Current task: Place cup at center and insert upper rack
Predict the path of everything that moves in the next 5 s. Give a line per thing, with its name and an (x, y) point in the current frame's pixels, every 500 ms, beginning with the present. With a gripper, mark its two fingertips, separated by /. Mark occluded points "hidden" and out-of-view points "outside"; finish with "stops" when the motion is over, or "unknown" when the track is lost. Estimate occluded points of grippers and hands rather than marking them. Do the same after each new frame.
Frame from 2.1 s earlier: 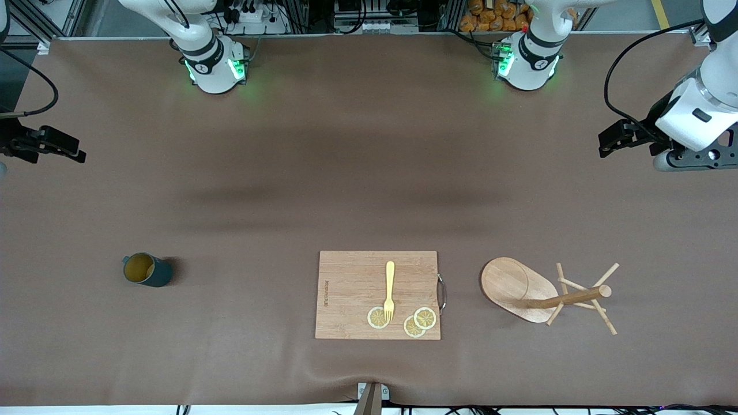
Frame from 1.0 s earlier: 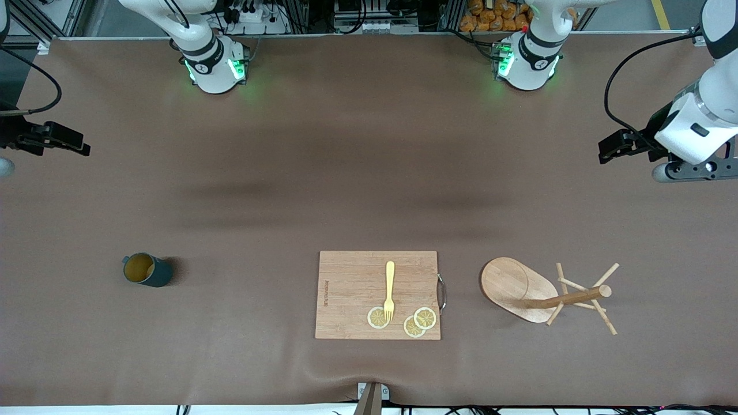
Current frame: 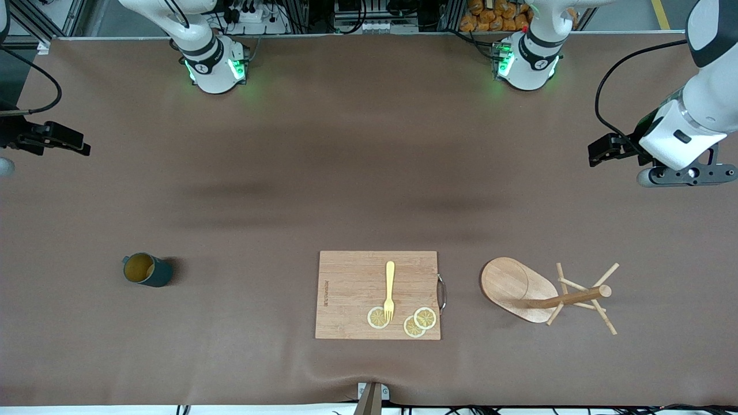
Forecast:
robot's right gripper: (45, 151)/(88, 151) (45, 151)/(88, 151) (45, 151)/(88, 151) (45, 151)/(88, 151) (50, 173)/(92, 173) (94, 237)/(132, 236) (118, 259)/(154, 258) (135, 266)/(168, 265) (140, 266)/(172, 264) (155, 265)/(165, 264) (157, 265)/(158, 265)

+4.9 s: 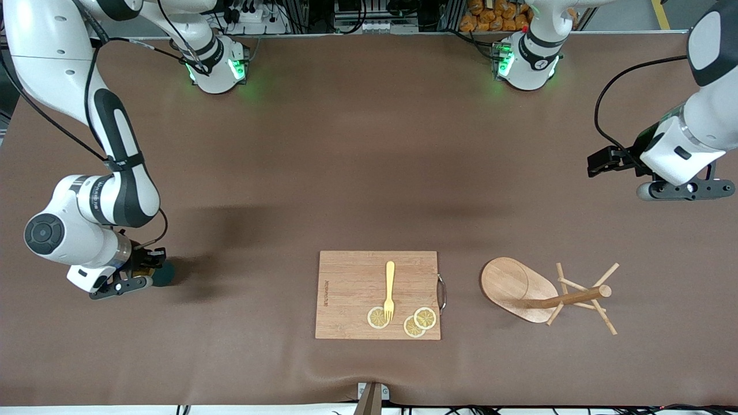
dark teal cup: (151, 271) (178, 274) (215, 269) (284, 236) (344, 206) (373, 167) (384, 142) (385, 138) (378, 148) stops
robot's left gripper: (591, 174)/(634, 173) (597, 176)/(638, 175) (597, 176)/(639, 175) (596, 176)/(638, 175) (595, 176)/(638, 175) (595, 176)/(637, 175) (595, 176)/(637, 175) (594, 186)/(635, 185) stops
robot's right gripper: (157, 265)/(158, 264) (180, 267)/(182, 267) (222, 262)/(224, 262) (289, 234)/(290, 233) (344, 197)/(345, 197) (385, 154)/(386, 154) (402, 124)/(403, 123) (400, 126)/(400, 125) (393, 138)/(393, 137) (389, 140)/(396, 137) (381, 147)/(401, 141)

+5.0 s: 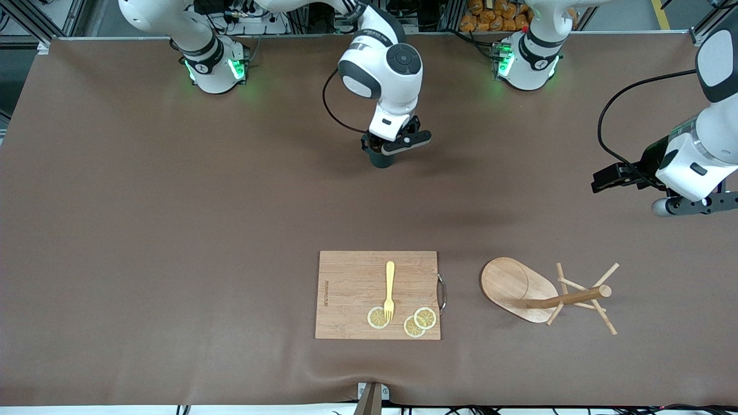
robot's left gripper: (594, 190)/(636, 186) (588, 190)/(629, 185) (539, 183)/(579, 176) (493, 176)/(528, 159) (416, 152)/(443, 126) (377, 144)/(396, 114) (355, 135)/(369, 107) (348, 145)/(360, 120) (354, 152)/(365, 128) stops
robot's right gripper: (380, 148)/(402, 141) (340, 149)/(373, 137) (218, 173)/(261, 165) (95, 191)/(141, 189) (43, 208)/(90, 207) (40, 210)/(85, 211) (59, 211)/(100, 212) (60, 203)/(100, 204) (53, 196)/(93, 198) (56, 192)/(95, 195) (59, 189)/(97, 193)

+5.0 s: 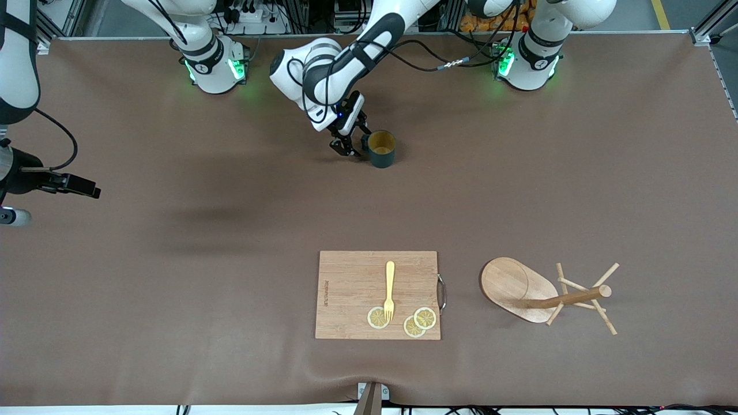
dark teal cup: (379, 149) (379, 149) (377, 150) (367, 152) (367, 168) (386, 195) (434, 231) (482, 264) (509, 284) (523, 288) (529, 280)
robot's left gripper: (357, 153)/(367, 132) (361, 149)/(366, 138) (361, 147)/(363, 142) (347, 149)/(350, 143) (344, 163)/(347, 157) (362, 185)/(365, 177) (417, 217)/(420, 208) (505, 259)/(504, 250) (527, 280)/(524, 272) (538, 270)/(535, 263) (539, 256)/(537, 250)

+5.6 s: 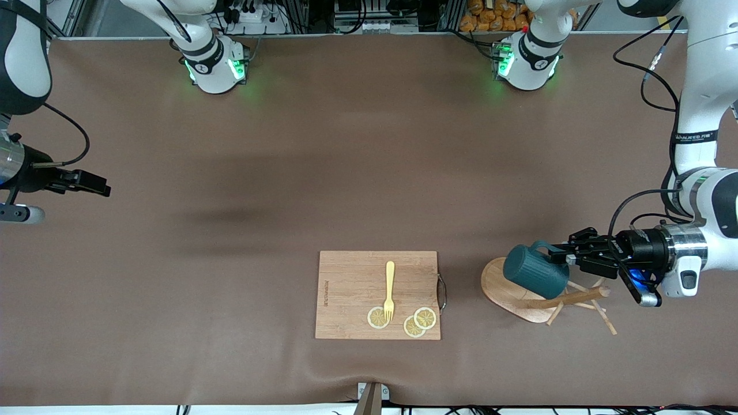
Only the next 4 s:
dark teal cup: (536, 270) (543, 270) (549, 271) (555, 272) (558, 283) (560, 290) (560, 288) stops
robot's left gripper: (551, 258)/(548, 252) (559, 261)/(556, 254) (561, 260)/(559, 254) (569, 259)/(566, 253) (575, 259)/(572, 254) (589, 269)/(576, 247) (603, 263)/(593, 239) (582, 210)/(610, 200) (606, 164)/(654, 164)

